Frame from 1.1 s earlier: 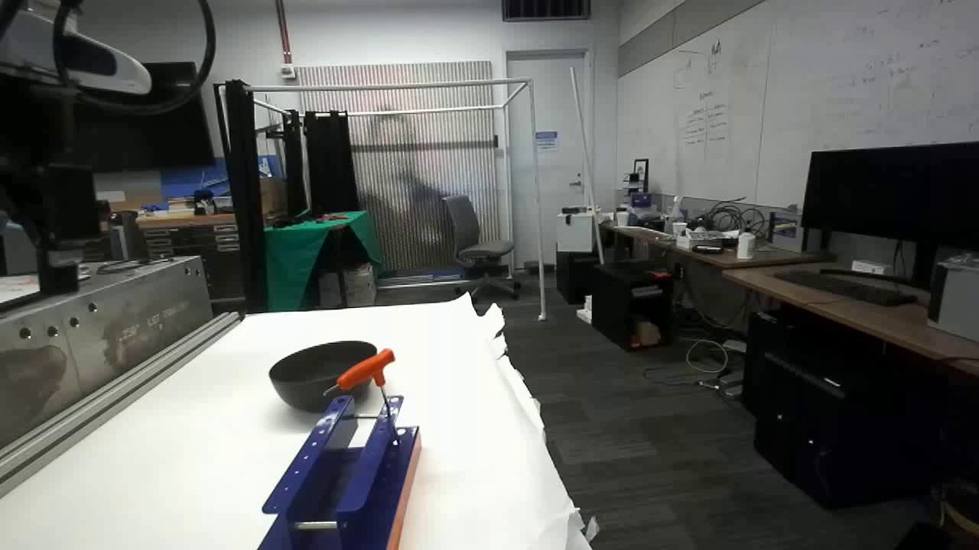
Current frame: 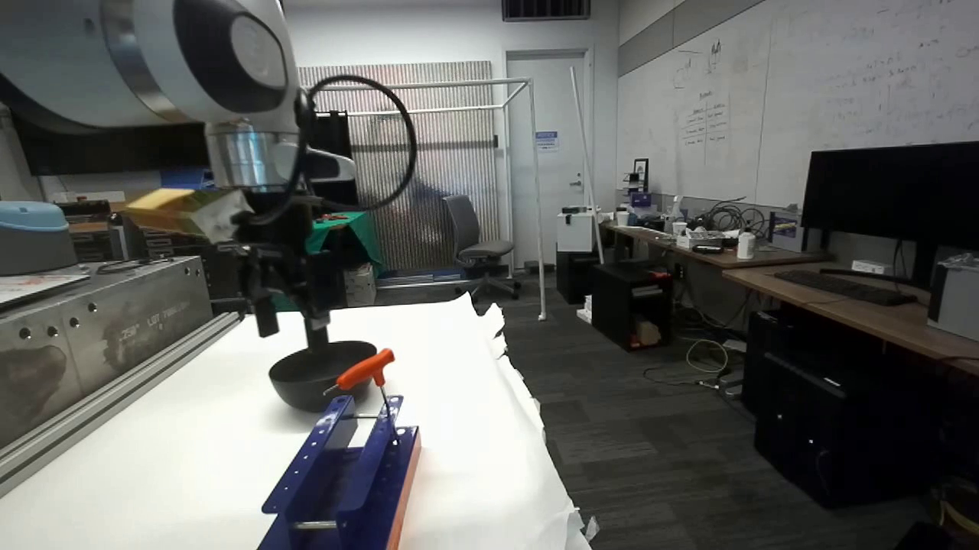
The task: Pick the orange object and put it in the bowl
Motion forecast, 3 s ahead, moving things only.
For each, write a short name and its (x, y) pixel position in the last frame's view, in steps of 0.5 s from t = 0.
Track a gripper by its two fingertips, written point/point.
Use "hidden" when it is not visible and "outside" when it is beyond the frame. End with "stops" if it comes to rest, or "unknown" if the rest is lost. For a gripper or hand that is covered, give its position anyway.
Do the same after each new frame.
orange T-handle hex key: (369, 379) (369, 379) (364, 365) (359, 350) (295, 269) (272, 295) (280, 338)
black robot gripper: (268, 335)/(318, 350) (334, 365)/(377, 380) (347, 353)/(377, 365) (357, 338)/(373, 347) (296, 257)/(309, 266) (280, 284)/(293, 293) (288, 327)/(299, 337)

